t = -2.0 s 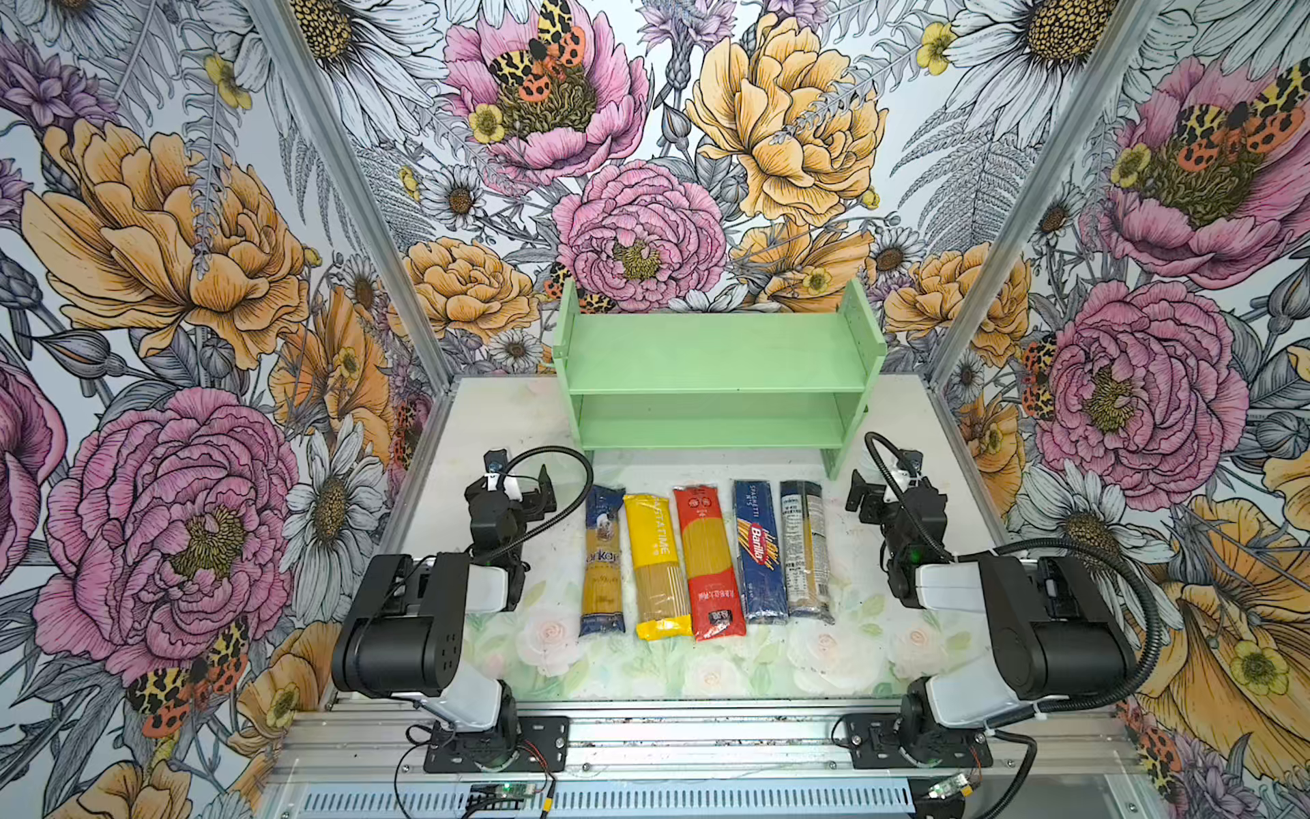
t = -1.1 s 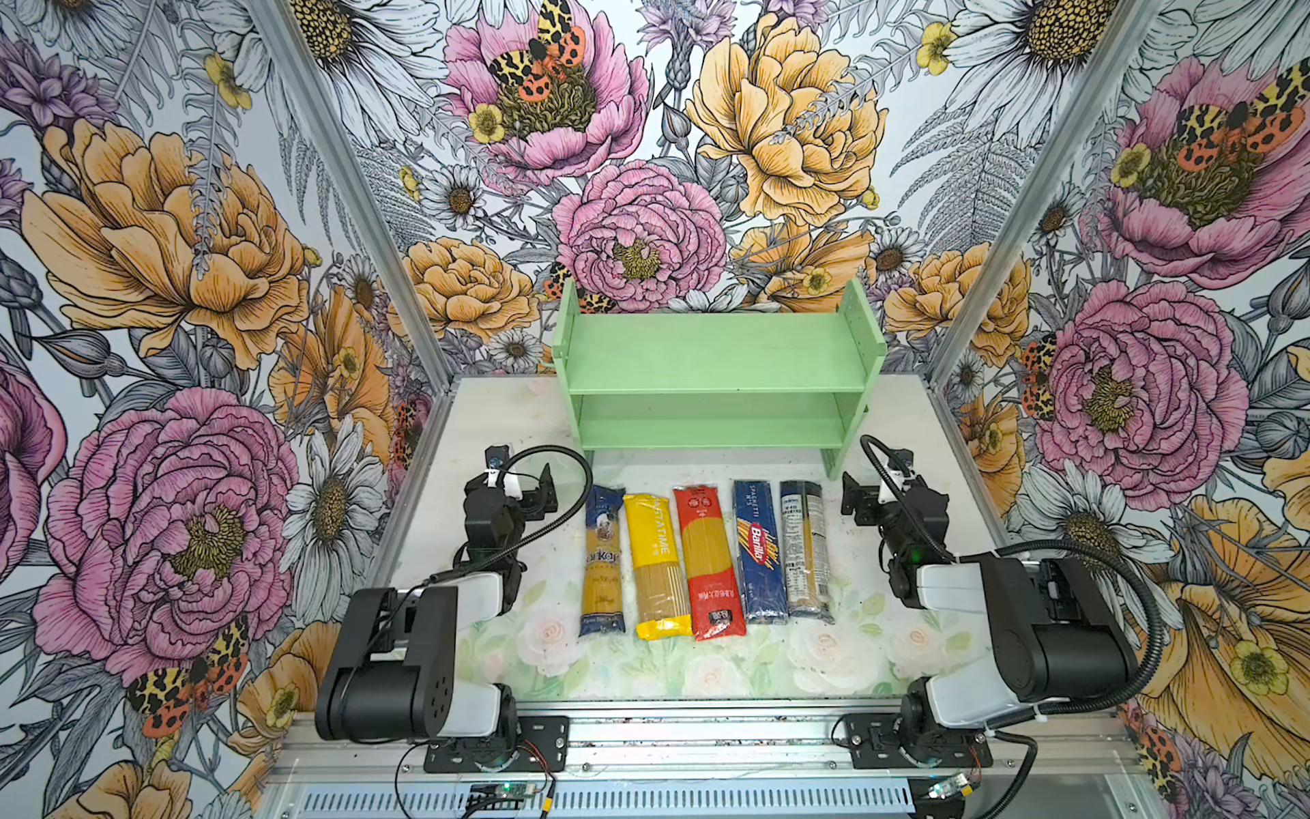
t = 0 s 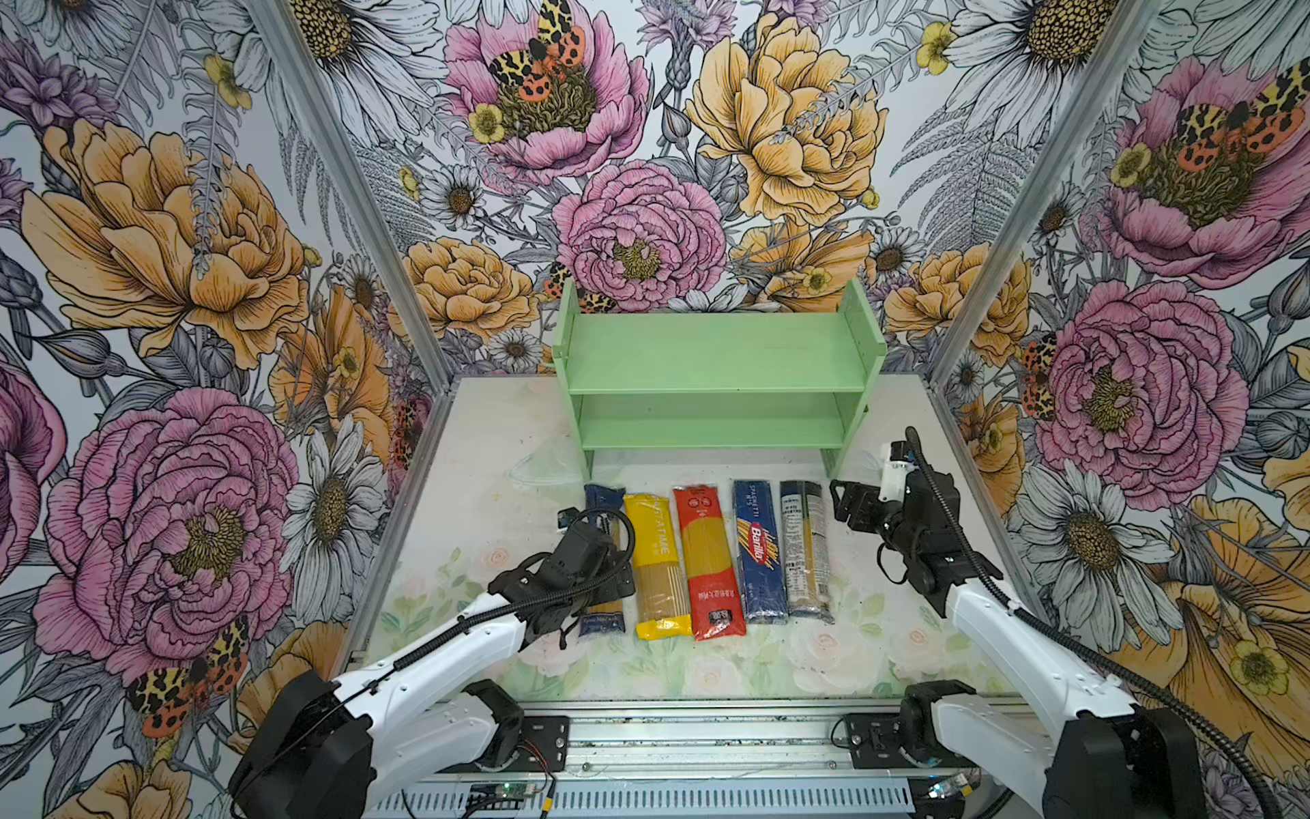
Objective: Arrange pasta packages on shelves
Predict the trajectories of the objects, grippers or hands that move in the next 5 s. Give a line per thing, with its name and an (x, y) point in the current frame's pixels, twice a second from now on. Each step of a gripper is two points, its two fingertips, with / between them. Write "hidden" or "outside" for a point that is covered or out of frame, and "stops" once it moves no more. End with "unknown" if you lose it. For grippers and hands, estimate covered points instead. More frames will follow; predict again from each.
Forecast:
navy and gold spaghetti bag: (602, 559) (602, 559) (602, 559) (602, 558) (598, 562) (592, 570) (607, 541) (636, 445) (629, 353) (641, 328) (637, 334)
robot's left gripper: (579, 583)/(630, 570) (572, 596)/(624, 581) (579, 588)/(630, 579) (584, 586)/(622, 580) (601, 575)/(620, 573) (590, 590)/(607, 588) (603, 562)/(621, 561) (634, 484)/(653, 487) (602, 367)/(622, 366) (634, 352)/(651, 351) (632, 357)/(648, 355)
robot's right gripper: (833, 484)/(870, 491) (831, 491)/(867, 499) (829, 494)/(864, 502) (829, 495)/(863, 504) (828, 500)/(863, 508) (829, 502)/(863, 510) (829, 502)/(863, 511) (828, 507)/(862, 516) stops

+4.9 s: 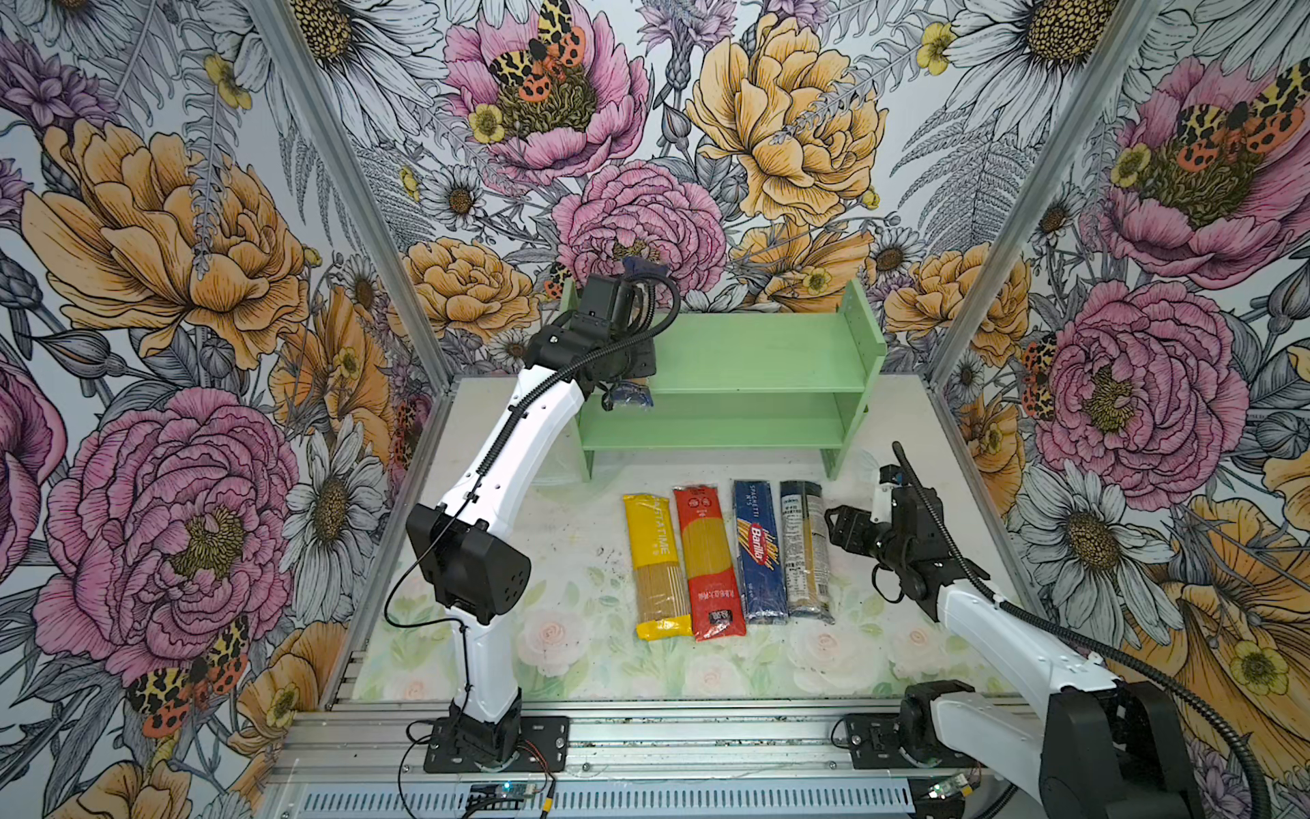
robot's left gripper: (631, 356)/(647, 354) (632, 357)/(648, 355) (633, 344)/(658, 341) (636, 334)/(664, 332) (634, 450)/(667, 453) (613, 563)/(669, 556) (630, 581)/(682, 572) (638, 586)/(690, 574) (634, 585)/(678, 575) (650, 580)/(664, 576) (646, 588)/(661, 586)

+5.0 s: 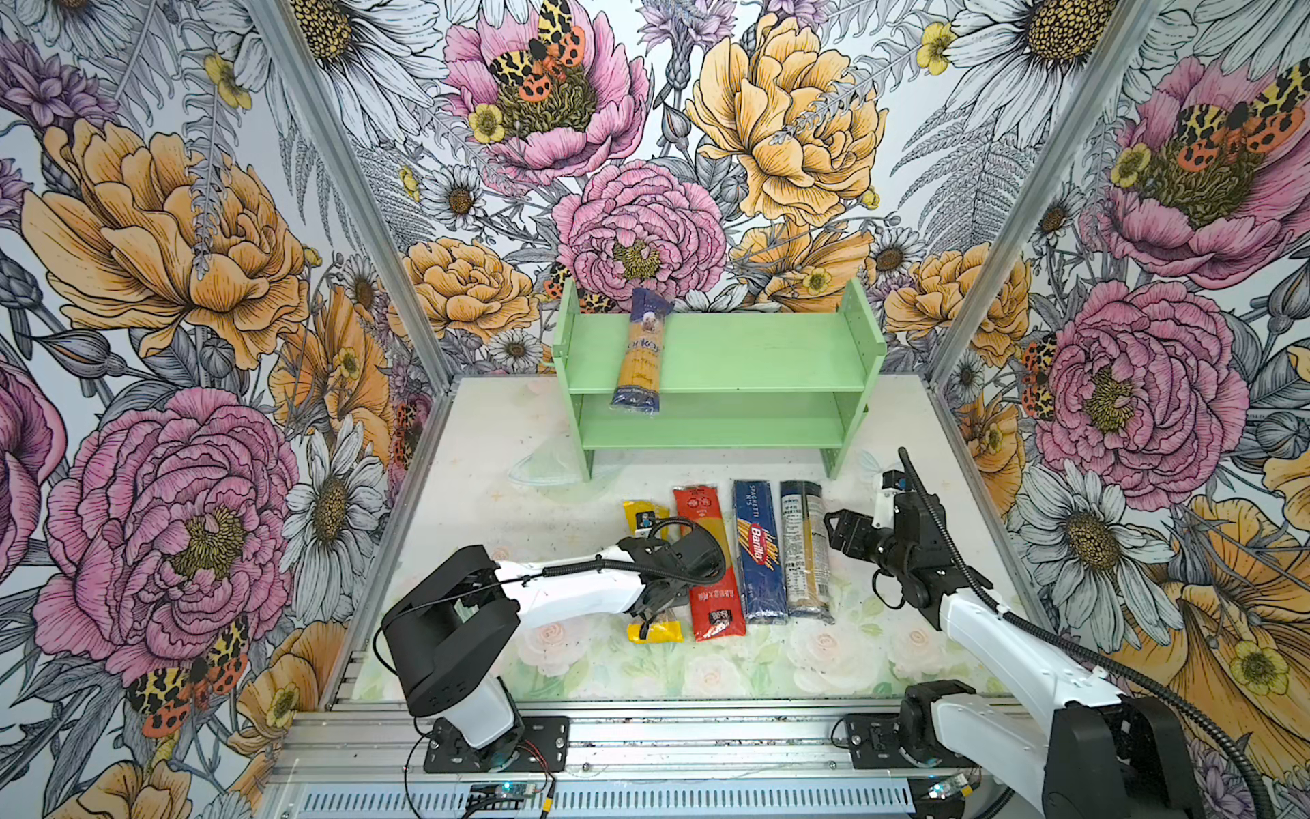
yellow spaghetti bag: (651, 571) (687, 522) (717, 443) (706, 333) (716, 338) (720, 341) (720, 345) (722, 357) stops
robot's left gripper: (646, 587)/(661, 585) (668, 552)/(685, 551) (726, 466)/(744, 468) (699, 342)/(715, 340) (722, 356)/(738, 354) (716, 356)/(731, 354) (713, 357)/(732, 355) (710, 356)/(736, 353) (724, 329)/(756, 328) (723, 432)/(769, 444) (634, 508)/(692, 507)

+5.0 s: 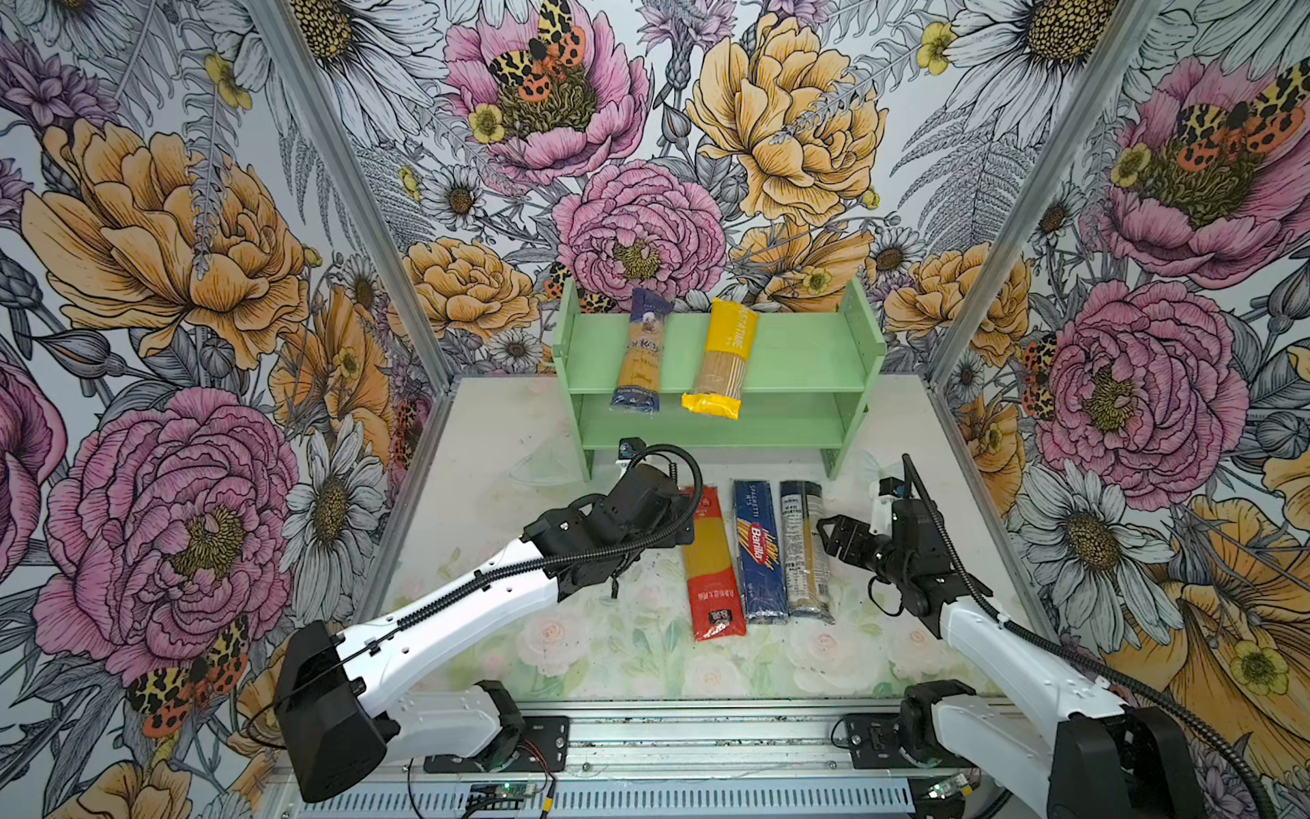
red spaghetti bag: (708, 561) (708, 561) (707, 561) (706, 561) (705, 561) (700, 552) (723, 575) (762, 570) (813, 442) (828, 367) (824, 347)
robot's left gripper: (631, 509)/(689, 507) (605, 545)/(659, 538) (582, 556)/(633, 543) (585, 558)/(636, 545) (585, 558)/(636, 544) (586, 558)/(636, 545) (586, 558)/(636, 545) (585, 558)/(635, 544) (586, 554)/(636, 541) stops
robot's right gripper: (818, 524)/(852, 536) (774, 529)/(808, 535) (702, 540)/(741, 537) (676, 562)/(723, 554) (678, 560)/(726, 553) (694, 551)/(703, 550) (711, 573)/(719, 571) (760, 571)/(767, 568) (807, 442)/(817, 439) (834, 315)/(845, 315) (833, 325)/(842, 326)

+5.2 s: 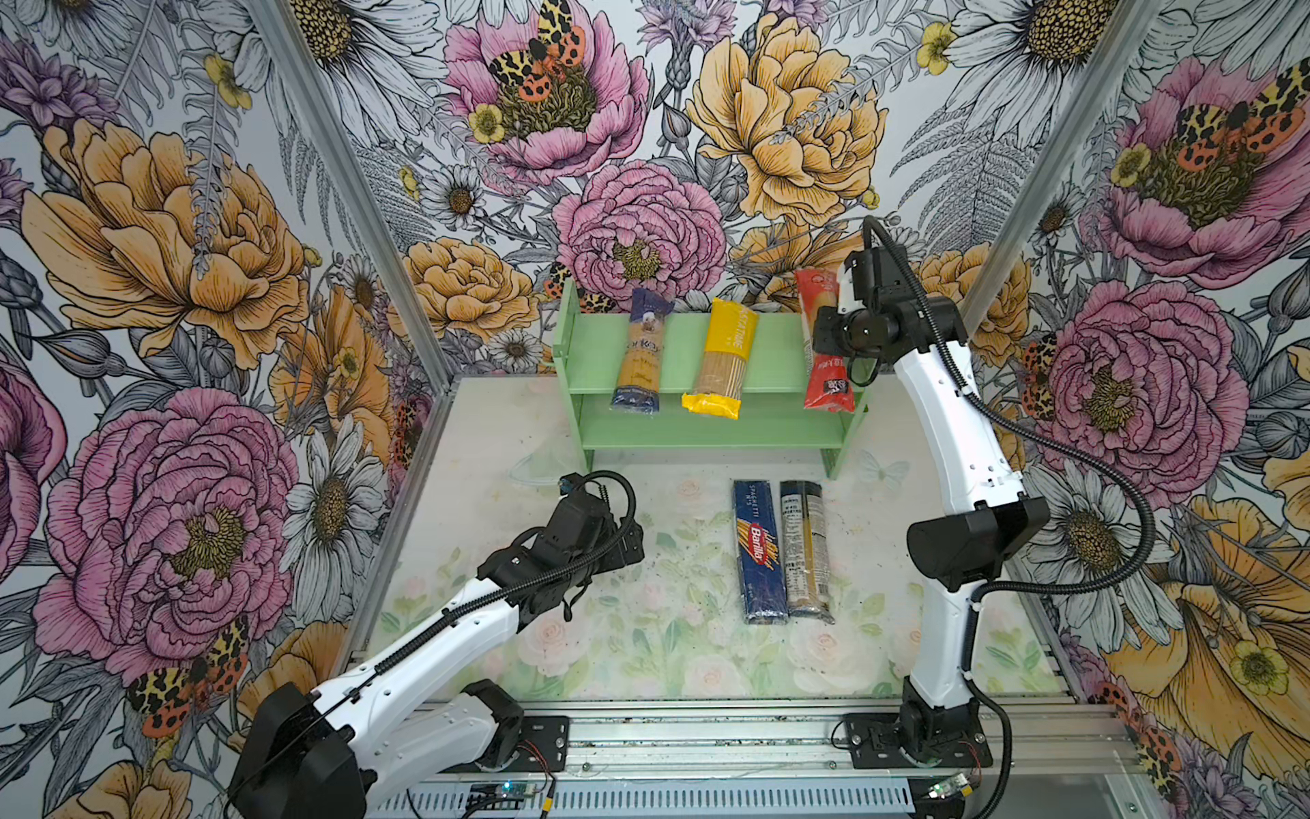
robot's left gripper: (590, 546)/(641, 532) (591, 545)/(641, 532) (591, 546)/(641, 532) (590, 544)/(640, 530) (592, 541)/(642, 527) (621, 557)/(672, 547) (653, 554)/(705, 547) (697, 552)/(750, 549) (726, 558)/(779, 556) (741, 588)/(796, 587) (739, 592)/(793, 587)
robot's right gripper: (823, 333)/(832, 334) (812, 334)/(821, 335) (806, 335)/(815, 336) (793, 320)/(821, 321) (820, 345)/(855, 344) (828, 537)/(862, 541) (838, 552)/(874, 560) (850, 541)/(887, 549) (852, 521)/(890, 530) stops

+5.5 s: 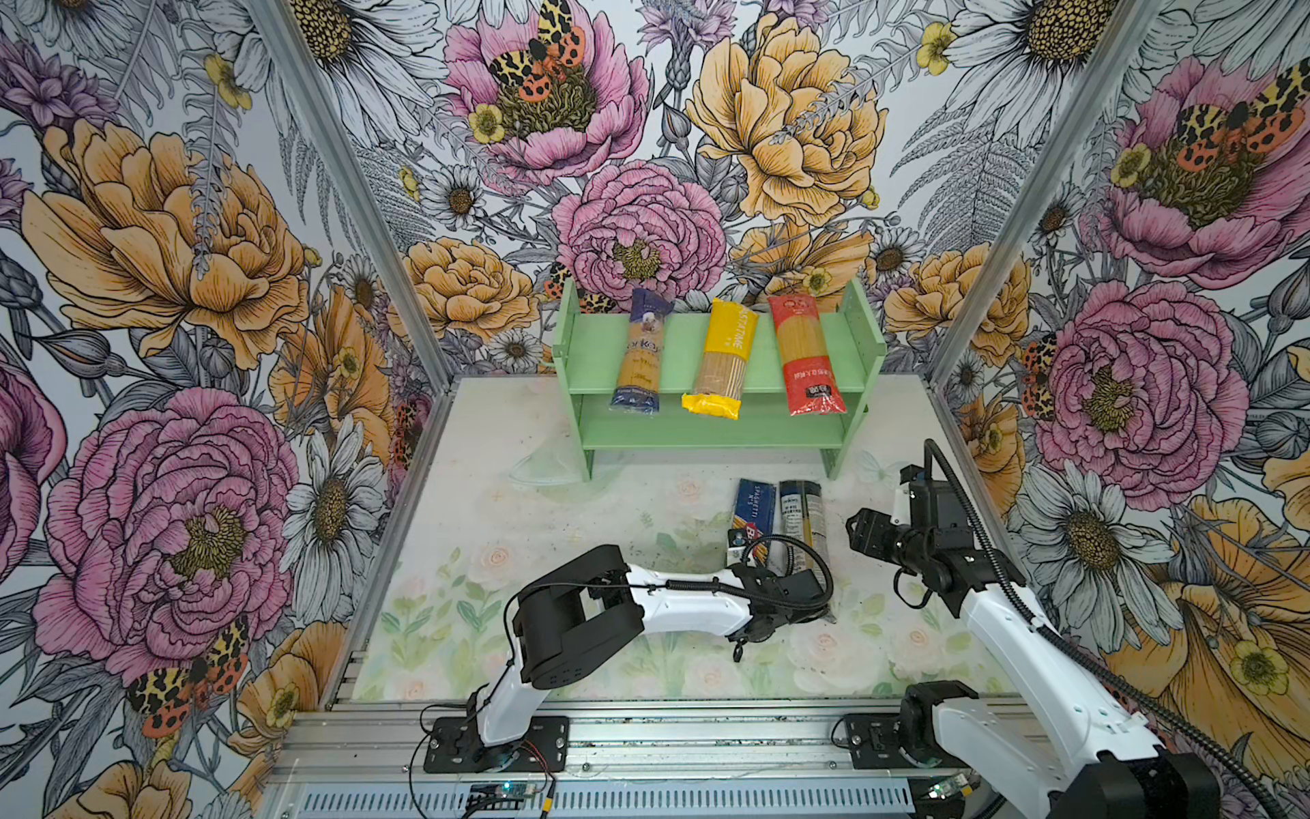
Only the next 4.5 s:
blue Barilla spaghetti pack: (747, 549) (747, 549) (747, 549) (745, 549) (733, 553) (721, 557) (711, 559) (714, 546) (697, 520) (659, 485)
robot's left gripper: (713, 598)/(766, 592) (713, 593)/(766, 595) (713, 590)/(764, 595) (725, 586)/(753, 591) (705, 588)/(728, 593) (700, 597)/(722, 601) (691, 596)/(713, 601) (692, 588)/(715, 593) (679, 565)/(703, 568) (644, 529)/(667, 529)

